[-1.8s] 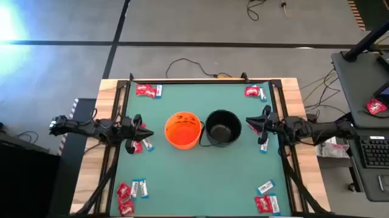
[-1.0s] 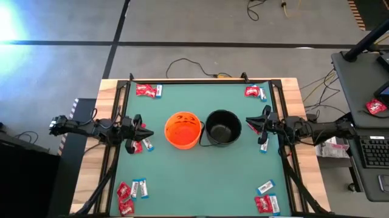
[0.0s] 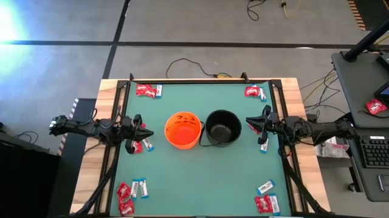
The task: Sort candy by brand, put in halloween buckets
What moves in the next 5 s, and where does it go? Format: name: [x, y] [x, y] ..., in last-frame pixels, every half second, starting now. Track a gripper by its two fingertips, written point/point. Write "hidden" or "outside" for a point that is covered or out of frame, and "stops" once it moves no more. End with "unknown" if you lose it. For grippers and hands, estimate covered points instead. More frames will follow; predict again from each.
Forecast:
robot's left gripper: [154, 134]/[154, 134] [154, 134]/[154, 134] [154, 134]/[154, 134] [154, 134]/[154, 134] [154, 134]/[154, 134] [154, 134]/[154, 134] [151, 121]/[151, 121] [142, 122]/[143, 122] [134, 122]/[143, 123] [133, 129]/[141, 130] [145, 122]/[146, 122]

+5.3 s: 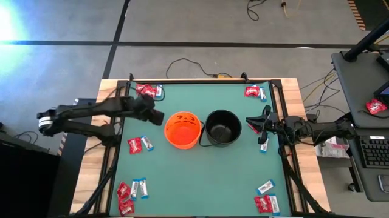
orange pumpkin bucket: [183, 130] [183, 130] [183, 130] [185, 128] [187, 127] [187, 127] [188, 128] [192, 131] [191, 131] [185, 128] [183, 127]
red candy packet: hidden [180, 118] [194, 130] [192, 133] [190, 135] [190, 135] [191, 135] [191, 136] [189, 136] [184, 135] [181, 136]
red candy packet: [143, 90] [143, 90] [143, 90] [143, 90] [143, 90] [143, 90] hidden hidden [182, 118] [186, 125] [188, 132]
robot's left gripper: [158, 116]/[158, 116] [184, 123]/[184, 123] [187, 131]/[188, 131] [182, 118]/[190, 123] [150, 85]/[160, 87] [149, 93]/[157, 89] [152, 97]/[155, 96] [165, 108]/[165, 108] [181, 121]/[182, 121] [186, 127]/[187, 128] [170, 107]/[178, 116]
robot's right gripper: [245, 121]/[245, 120] [245, 121]/[245, 120] [246, 120]/[246, 119] [246, 119]/[246, 118] [245, 118]/[247, 115] [243, 110]/[247, 107] [242, 110]/[245, 107] [239, 122]/[241, 117] [238, 129]/[238, 123] [228, 128]/[230, 121] [224, 119]/[226, 112]

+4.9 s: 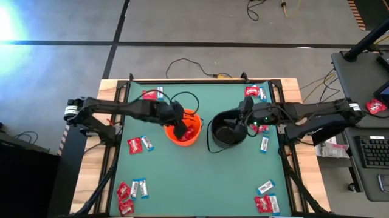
red candy packet: [150, 95] [150, 95] [150, 95] [150, 95] hidden [179, 119] [185, 126] [185, 128] [185, 131] [183, 132] [182, 134]
robot's left gripper: [177, 115]/[183, 123] [145, 91]/[157, 94] [145, 95]/[156, 95] [146, 97]/[152, 97] [154, 97]/[157, 97] [182, 121]/[183, 122] [182, 127]/[186, 130] [151, 133]/[159, 143] [136, 139]/[140, 150] [132, 142]/[136, 152] [137, 137]/[142, 147]
robot's right gripper: [224, 119]/[227, 112] [223, 124]/[225, 117] [220, 131]/[222, 124] [225, 131]/[227, 124] [232, 126]/[233, 120] [231, 120]/[232, 115] [229, 125]/[231, 118] [226, 127]/[228, 120] [222, 148]/[223, 140] [225, 162]/[227, 155] [225, 159]/[228, 152]

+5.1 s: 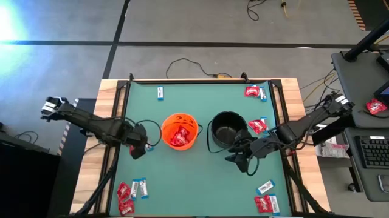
red candy packet: [135, 145] [135, 145] hidden [151, 131] hidden hidden hidden [187, 133] stops
red candy packet: [263, 204] [263, 204] [263, 204] [263, 204] [263, 204] [263, 204] [263, 204] [260, 202] [248, 198] [234, 195] [220, 193]
robot's left gripper: [135, 139]/[141, 149] [133, 142]/[138, 151] [136, 147]/[138, 150] [141, 144]/[142, 145] [174, 126]/[174, 126] [184, 122]/[186, 124] [184, 126]/[191, 135] [174, 158]/[180, 170] [174, 177]/[178, 191] [195, 182]/[197, 196] [209, 179]/[212, 191]
robot's right gripper: [226, 158]/[228, 151] [224, 153]/[227, 146] [225, 151]/[229, 145] [230, 150]/[233, 144] [237, 158]/[237, 150] [259, 197]/[257, 187] [265, 208]/[263, 198] [263, 210]/[269, 204] [239, 201]/[243, 198] [223, 183]/[225, 178] [242, 168]/[241, 162]

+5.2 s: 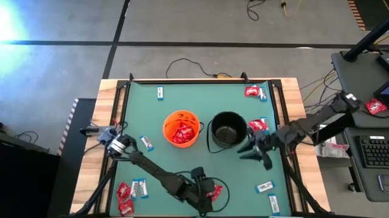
red candy packet: [214, 193] [213, 192] [212, 187] [211, 183] hidden hidden hidden [184, 131] stops
robot's left gripper: [213, 183]/[215, 194] [212, 182]/[215, 192] [208, 182]/[210, 187] [211, 174]/[212, 175] [193, 126]/[194, 126] [182, 132]/[183, 132] [184, 123]/[193, 127] [185, 118]/[195, 121] [144, 174]/[155, 179] [121, 193]/[129, 199] [121, 187]/[128, 193]
robot's right gripper: [240, 156]/[238, 152] [242, 137]/[239, 130] [253, 125]/[253, 119] [250, 128]/[250, 123] stops

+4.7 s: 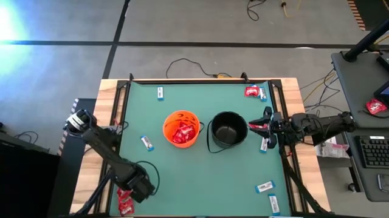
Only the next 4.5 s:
red candy packet: [123, 191] [126, 191] [128, 191] [129, 191] hidden [182, 126] [183, 130] stops
robot's left gripper: [121, 188]/[129, 195] [119, 189]/[126, 195] [118, 192]/[120, 194] [137, 182]/[137, 182] [177, 136]/[177, 136] [186, 123]/[186, 123] [186, 125]/[188, 127] [165, 82]/[175, 87] [159, 87]/[167, 87] [156, 91]/[165, 91]
robot's right gripper: [248, 130]/[247, 125] [248, 130]/[247, 125] [248, 130]/[247, 125] [248, 130]/[247, 125] [248, 130]/[247, 125] [248, 129]/[248, 124] [248, 120]/[249, 116] [247, 118]/[249, 114] [248, 118]/[249, 114] [243, 121]/[245, 117]

